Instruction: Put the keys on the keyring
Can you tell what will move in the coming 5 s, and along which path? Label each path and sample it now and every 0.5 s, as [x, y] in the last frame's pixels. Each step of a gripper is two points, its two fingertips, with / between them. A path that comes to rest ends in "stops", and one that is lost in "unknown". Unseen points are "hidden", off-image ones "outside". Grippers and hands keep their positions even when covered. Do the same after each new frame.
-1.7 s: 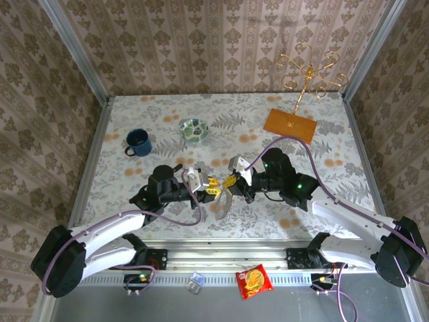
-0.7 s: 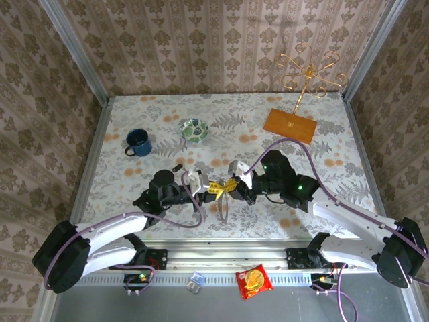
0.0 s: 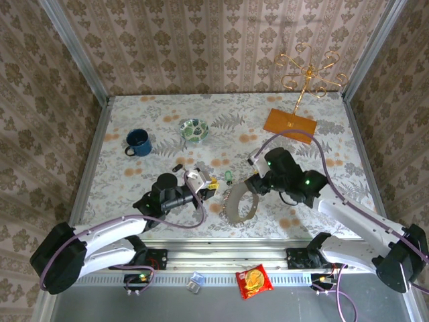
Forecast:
metal keyring plate with small rings: [240, 204] [240, 204] [240, 204] [240, 204] [239, 204] [233, 203] [228, 202] [224, 201] [223, 198] [221, 193] [211, 186]
key with green tag: [229, 178] [229, 178] [229, 178] [229, 178] [229, 180] [228, 191] [228, 202] [227, 208] [225, 205] [222, 202] [214, 198]
robot's left gripper: [217, 181]/[219, 184] [213, 178]/[218, 183] [212, 177]/[218, 182] [213, 177]/[218, 182] [213, 177]/[218, 182] [208, 169]/[214, 175] [202, 159]/[207, 166] [215, 176]/[216, 183] [217, 182]/[218, 188] [218, 186]/[218, 187] [207, 166]/[207, 166]
robot's right gripper: [247, 180]/[255, 174] [254, 189]/[264, 190] [250, 184]/[256, 185] [251, 183]/[253, 183] [252, 183]/[253, 184] [249, 171]/[250, 171] [236, 171]/[236, 170] [224, 182]/[224, 182] [220, 185]/[220, 184] [218, 186]/[219, 183] [221, 186]/[224, 179]

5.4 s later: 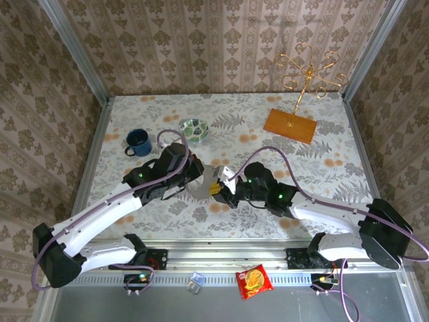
metal keyring plate with small rings: [203, 182] [204, 180] [207, 178] [205, 187] [205, 179] [204, 188] [207, 187] [209, 196] [210, 198] [211, 199] [218, 200]
robot's left gripper: [200, 165]/[200, 165] [205, 168]/[205, 168] [206, 172]/[206, 172] [207, 173]/[207, 173] [208, 176]/[208, 175] [208, 175]/[209, 175] [200, 180]/[208, 168] [173, 155]/[189, 158] [193, 181]/[200, 191] [202, 183]/[209, 194] [202, 179]/[207, 188]
robot's right gripper: [209, 192]/[210, 189] [207, 179]/[210, 173] [208, 178]/[211, 172] [208, 176]/[210, 172] [207, 177]/[209, 173] [208, 176]/[208, 175] [210, 180]/[210, 179] [212, 182]/[212, 182] [213, 187]/[214, 187] [214, 189]/[214, 188] [210, 188]/[210, 187]

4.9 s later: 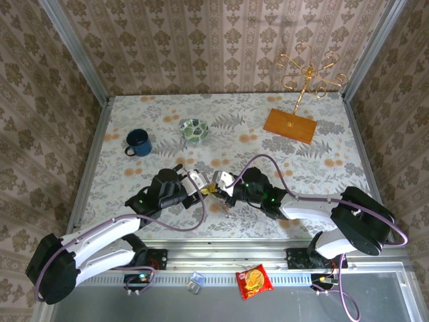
robot's left gripper: [202, 179]/[208, 189] [205, 181]/[206, 182] [204, 183]/[204, 184] [207, 186]/[208, 187] [208, 187]/[208, 187] [208, 187]/[208, 187] [208, 187]/[208, 188] [187, 165]/[196, 178] [202, 185]/[205, 193] [207, 185]/[209, 191] [211, 190]/[211, 190]
robot's right gripper: [210, 188]/[210, 187] [210, 188]/[211, 187] [219, 185]/[221, 180] [211, 185]/[211, 177] [214, 187]/[214, 179] [211, 192]/[211, 186] [209, 188]/[209, 188] [211, 187]/[211, 187] [211, 185]/[211, 185] [212, 189]/[212, 188] [212, 190]/[212, 190]

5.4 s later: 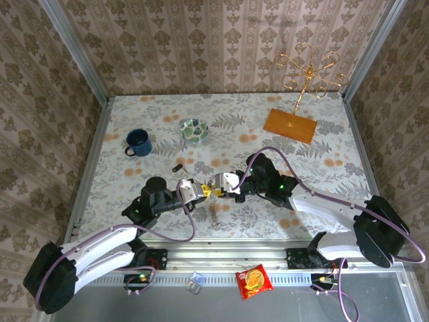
metal keyring plate with small rings: [214, 203] [214, 206] [216, 205] [216, 203] [216, 200] [217, 200] [211, 195] [198, 184] [166, 178] [157, 177] [156, 178]
robot's left gripper: [211, 190]/[211, 190] [212, 191]/[212, 191] [212, 190]/[213, 191] [212, 188]/[213, 192] [212, 186]/[214, 192] [213, 187]/[214, 191] [213, 187]/[214, 188] [201, 176]/[201, 177] [155, 169]/[155, 169] [142, 172]/[142, 172] [141, 172]/[142, 172]
robot's right gripper: [214, 192]/[214, 188] [216, 193]/[215, 188] [215, 191]/[215, 189] [216, 189]/[216, 189] [215, 189]/[215, 188] [214, 190]/[214, 190] [216, 190]/[216, 181] [229, 163]/[238, 155] [200, 162]/[209, 158] [178, 161]/[188, 158] [179, 161]/[187, 160]

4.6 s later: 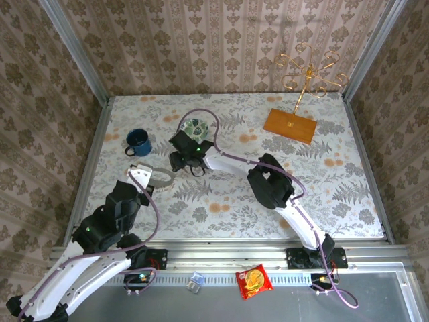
metal keyring plate with small rings: [157, 177] [156, 179] [155, 179] [163, 182] [183, 189] [186, 191] [190, 197] [198, 192] [201, 195] [203, 197] [204, 198]
key with black tag: [180, 168] [179, 169] [178, 169] hidden [249, 211] [253, 211] [249, 209] stops
robot's left gripper: [142, 172]/[142, 172] [141, 172]/[142, 172] [142, 172]/[142, 172] [148, 173]/[149, 173] [173, 180]/[174, 180] [184, 182]/[184, 182] [185, 183]/[186, 183] [190, 184]/[190, 185] [196, 184]/[196, 185] [198, 186]/[198, 187] [199, 188]/[199, 188]
robot's right gripper: [176, 160]/[186, 158] [180, 161]/[186, 160] [184, 161]/[184, 161] [199, 165]/[199, 165] [236, 189]/[237, 189] [254, 202]/[254, 202] [251, 200]/[251, 199] [245, 198]/[251, 195] [247, 199]/[253, 197] [248, 200]/[253, 198] [250, 201]/[253, 200]

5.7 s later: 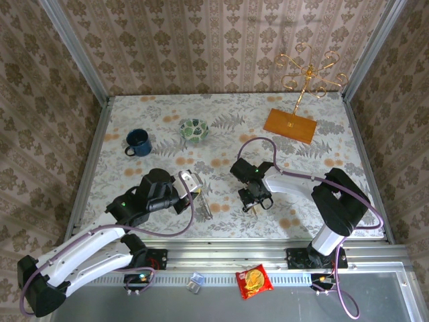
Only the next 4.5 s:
metal keyring plate with small rings: [204, 199] [209, 200] [214, 204] [216, 204] stops
key with black tag: [249, 209] [241, 200] [234, 201] [223, 198] stops
robot's left gripper: [199, 188]/[199, 189] [202, 190]/[202, 190] [211, 194]/[211, 194] [214, 194]/[214, 195] stops
robot's right gripper: [252, 201]/[252, 201] [243, 193]/[244, 192] [232, 195]/[233, 195] [223, 198]/[223, 197] [220, 194]/[220, 194] [221, 193]/[221, 193] [221, 194]/[221, 193] [221, 193]/[221, 192] [221, 193]/[221, 193] [221, 195]/[225, 187]

